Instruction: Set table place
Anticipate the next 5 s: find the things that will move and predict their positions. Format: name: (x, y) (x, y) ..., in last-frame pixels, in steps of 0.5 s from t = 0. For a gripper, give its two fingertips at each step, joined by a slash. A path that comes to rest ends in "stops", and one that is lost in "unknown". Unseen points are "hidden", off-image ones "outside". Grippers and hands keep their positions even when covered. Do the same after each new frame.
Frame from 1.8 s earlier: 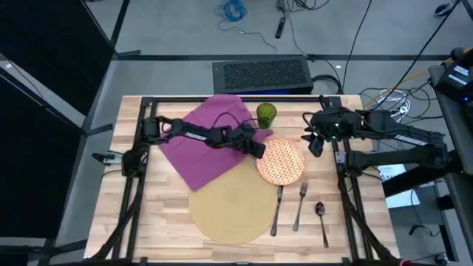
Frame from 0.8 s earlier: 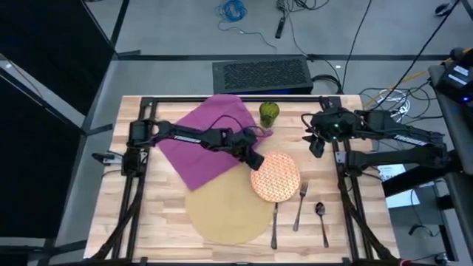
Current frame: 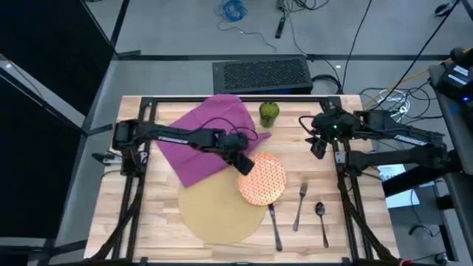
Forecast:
orange patterned plate: (262, 179) (247, 194) (247, 194) (247, 194) stops
left gripper: (248, 165)/(245, 167) (231, 181)/(229, 183) (232, 183)/(226, 186) (227, 178)/(220, 183) (216, 169)/(212, 172) (211, 165)/(209, 168) (216, 170)/(213, 175) (221, 176)/(216, 183) (225, 179)/(219, 188) (228, 181)/(222, 188) (232, 185)/(228, 188)
right gripper: (308, 132)/(305, 140) (308, 132)/(305, 140) (303, 139)/(300, 147) (294, 146)/(293, 153) (285, 153)/(285, 159) (280, 156)/(280, 162) stops

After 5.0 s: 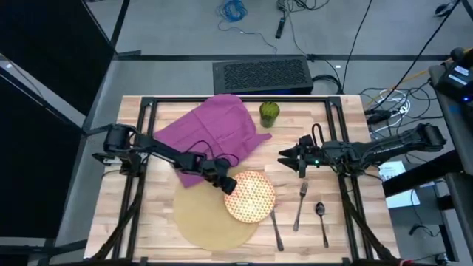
orange patterned plate: (250, 197) (253, 199) (241, 198) (229, 200) (221, 211) (217, 217) (211, 217) stops
round tan placemat: (218, 205) (221, 207) (220, 207) (219, 208) (216, 211) (214, 214) stops
left gripper: (232, 185)/(228, 188) (235, 185)/(232, 188) (224, 185)/(221, 188) (213, 186)/(210, 189) (206, 196)/(203, 199) (202, 201)/(200, 204) (199, 201)/(193, 205) (212, 178)/(206, 185) (207, 160)/(207, 167) (205, 149)/(208, 157) (205, 149)/(208, 157)
right gripper: (278, 153)/(277, 160) (278, 153)/(277, 160) (278, 155)/(277, 162) (278, 157)/(277, 164) (276, 163)/(274, 170) (272, 166)/(271, 173) (271, 166)/(271, 173) (263, 174)/(262, 179) (251, 182)/(253, 189) (244, 188)/(247, 196) (246, 189)/(249, 195)

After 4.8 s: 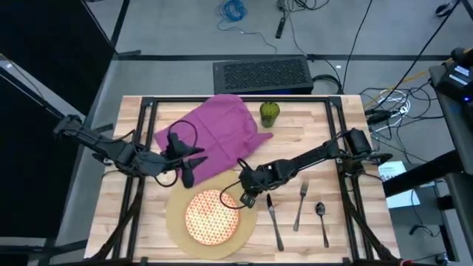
orange patterned plate: (211, 217) (214, 215) (217, 214) (226, 210) (232, 207) (236, 205) stops
round tan placemat: (211, 214) (214, 212) (216, 211) (225, 206) (231, 203) (234, 201) stops
left gripper: (205, 149)/(208, 157) (205, 149)/(208, 157) (205, 149)/(208, 157) (204, 150)/(207, 158) (203, 151)/(206, 159) (202, 152)/(205, 160) (197, 159)/(200, 166) (210, 146)/(206, 154) (206, 132)/(203, 139) (202, 118)/(199, 123) (199, 112)/(196, 118)
right gripper: (245, 189)/(248, 196) (248, 189)/(250, 193) (251, 188)/(252, 191) (258, 184)/(259, 187) (261, 176)/(264, 180) (262, 167)/(267, 174) (272, 144)/(269, 153) (264, 135)/(260, 143) (260, 120)/(256, 127) (256, 105)/(251, 111) (250, 72)/(248, 81)

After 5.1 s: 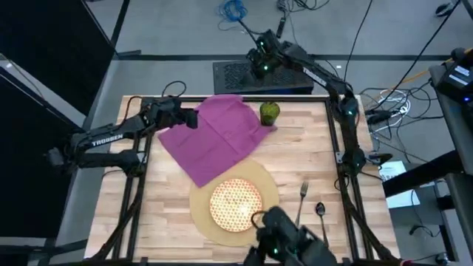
right gripper: (249, 65)/(248, 75) (246, 73)/(245, 82) (244, 80)/(242, 89) (241, 87)/(240, 96) (240, 89)/(240, 97) (238, 92)/(241, 98) (236, 92)/(241, 98) (235, 91)/(241, 97) (236, 95)/(239, 98) (236, 97)/(238, 98) (235, 99)/(237, 100)

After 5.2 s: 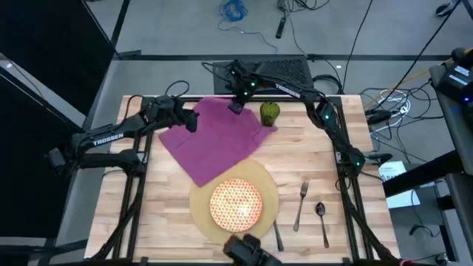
purple cloth napkin: (215, 139) (219, 146) (225, 152) (232, 156) (238, 158) (239, 159) (239, 159) (238, 158) (239, 159) (239, 160) (243, 163)
left gripper: (200, 114)/(196, 120) (199, 114)/(196, 120) (195, 116)/(196, 122) (198, 126)/(198, 132) (207, 140)/(203, 148) (214, 138)/(207, 146) (218, 135)/(211, 142) (216, 138)/(213, 141) (213, 136)/(211, 138) (209, 145)/(207, 147) (201, 160)/(199, 162)
right gripper: (234, 100)/(236, 102) (239, 124)/(241, 125) (255, 138)/(256, 140) (267, 155)/(268, 157) (271, 177)/(273, 180) (271, 179)/(271, 185) (271, 177)/(269, 186) (267, 164)/(265, 173) (281, 159)/(282, 169) (286, 156)/(288, 166) (281, 145)/(281, 154)

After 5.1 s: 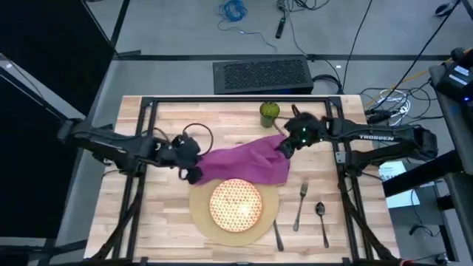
purple cloth napkin: (244, 163) (244, 165) (242, 167) (240, 171) (241, 172) (241, 172) (241, 172) (241, 172) (238, 162) (232, 145) (224, 129)
left gripper: (200, 163)/(197, 166) (195, 177)/(193, 179) (191, 184)/(188, 186) (188, 188)/(186, 190) (188, 191)/(186, 193) (188, 192)/(185, 195) (187, 193)/(185, 196) (188, 192)/(186, 194) (185, 172)/(183, 175) (179, 140)/(177, 143) (171, 109)/(170, 112)
right gripper: (280, 142)/(279, 151) (273, 153)/(274, 158) (275, 170)/(277, 173) (280, 180)/(281, 182) (282, 179)/(284, 181) (280, 182)/(281, 184) (277, 185)/(278, 187) (275, 187)/(276, 189) (277, 165)/(278, 167) (281, 127)/(282, 130) (280, 93)/(280, 96)

